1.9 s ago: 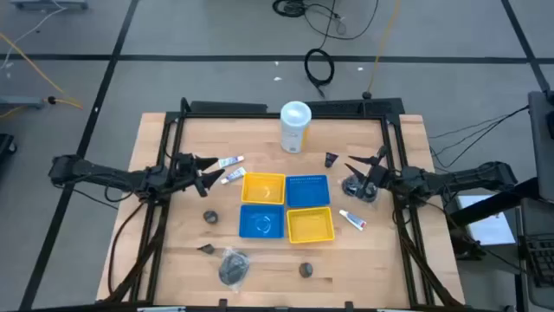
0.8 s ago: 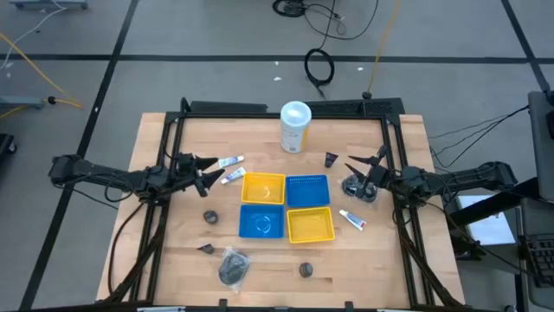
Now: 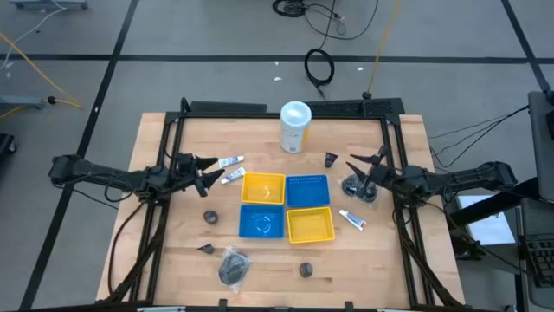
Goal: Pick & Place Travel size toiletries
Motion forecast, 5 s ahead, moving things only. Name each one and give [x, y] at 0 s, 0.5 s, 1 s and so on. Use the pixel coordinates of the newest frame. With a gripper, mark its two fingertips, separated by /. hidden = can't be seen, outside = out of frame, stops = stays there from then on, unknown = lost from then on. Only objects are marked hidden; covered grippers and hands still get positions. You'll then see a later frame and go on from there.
dark round item in clear bag: [365, 191] [365, 191] [365, 191] [365, 191] [365, 191] [365, 191] [365, 191] [366, 190] [365, 188] [363, 186] [356, 183]
robot's right gripper: [346, 161]/[349, 155] [352, 154]/[355, 149] [346, 163]/[348, 158] [357, 177]/[360, 173] [365, 181]/[369, 177] [365, 180]/[374, 171] [365, 182]/[373, 174] [365, 186]/[373, 179] [369, 184]/[369, 183] [370, 182]/[370, 182] [357, 173]/[357, 173]

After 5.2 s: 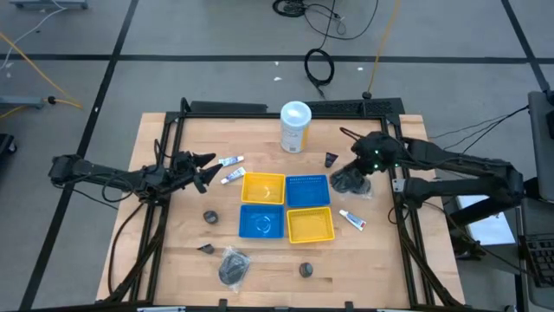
dark round item in clear bag: [345, 180] [311, 200] [288, 207] [275, 213] [266, 217] [264, 218] stops
robot's left gripper: [217, 155]/[222, 165] [217, 155]/[222, 165] [218, 156]/[224, 166] [222, 160]/[227, 172] [224, 162]/[226, 175] [224, 162]/[226, 175] [224, 162]/[226, 175] [225, 165]/[226, 179] [230, 190]/[230, 208] [233, 230]/[236, 249] [224, 254]/[234, 269]
robot's right gripper: [342, 169]/[342, 169] [308, 186]/[308, 186] [286, 193]/[286, 193] [267, 202]/[267, 202] [267, 200]/[267, 200] [267, 205]/[267, 204] [261, 212]/[262, 206] [259, 213]/[261, 205] [262, 219]/[262, 211] [263, 225]/[264, 216] [270, 237]/[270, 227]

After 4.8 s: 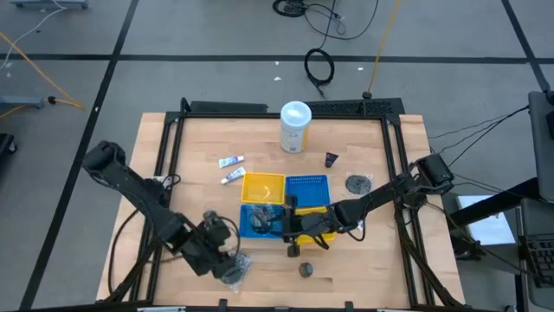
robot's left gripper: [225, 246]/[234, 262] [227, 250]/[237, 264] [226, 243]/[236, 257] [228, 242]/[238, 257] [227, 248]/[236, 263] [229, 250]/[235, 260] [232, 256]/[232, 256] [237, 255]/[237, 255] [237, 256]/[239, 262] [242, 250]/[247, 266] [243, 249]/[247, 265]

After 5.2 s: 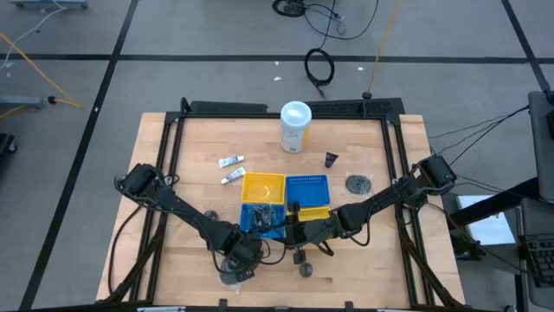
dark round item in clear bag: [232, 270] [230, 274] [229, 273] [241, 249] [254, 223] [260, 216] stops
robot's left gripper: [243, 250]/[247, 264] [241, 259]/[241, 260] [242, 258]/[242, 258] [247, 244]/[247, 244] [257, 209]/[257, 209] [264, 203]/[264, 203] [266, 205]/[266, 205] [265, 205]/[266, 208] [257, 200]/[260, 208] [224, 194]/[229, 202] [208, 199]/[218, 212]
robot's right gripper: [272, 238]/[271, 228] [272, 238]/[271, 228] [272, 237]/[271, 228] [271, 235]/[270, 226] [271, 236]/[270, 226] [277, 229]/[277, 219] stops

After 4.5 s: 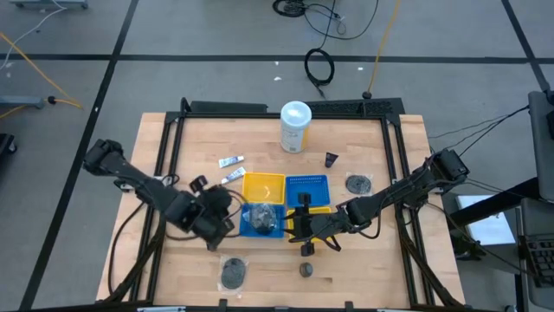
dark gray roll-on deodorant: hidden hidden [210, 217] [210, 217] [210, 217] [210, 217] [210, 217] [211, 215] [229, 208] [249, 205] [265, 207]
robot's left gripper: [224, 194]/[229, 202] [208, 199]/[218, 212] [203, 200]/[213, 213] [203, 204]/[213, 216] [204, 205]/[213, 216] [208, 207]/[217, 219] [212, 211]/[216, 216] [213, 209]/[217, 214] [232, 204]/[234, 212] [252, 201]/[253, 209] [268, 201]/[269, 209]
robot's right gripper: [282, 229]/[282, 219] [281, 229]/[281, 219] [280, 229]/[280, 219] [280, 229]/[280, 220] [280, 229]/[280, 220] [280, 229]/[280, 219] [280, 229]/[280, 219] [280, 229]/[280, 219] [273, 220]/[274, 211] [267, 219]/[268, 204] [266, 215]/[267, 196]

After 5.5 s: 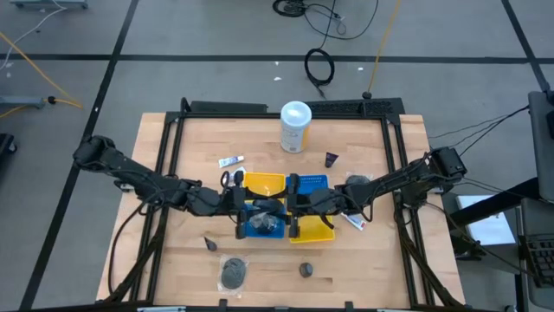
dark gray roll-on deodorant: [268, 205] [268, 202] [289, 185] [303, 182] [308, 182] [306, 186] [305, 197] stops
robot's left gripper: [270, 199]/[271, 207] [268, 186]/[271, 206] stops
robot's right gripper: [267, 211]/[267, 199] [268, 208]/[269, 195] [292, 192]/[295, 181] [312, 188]/[315, 178] [311, 192]/[314, 183] [310, 194]/[314, 183] [310, 190]/[312, 183] [312, 170]/[316, 162] [326, 162]/[331, 155] [348, 176]/[353, 169] [360, 184]/[365, 178]

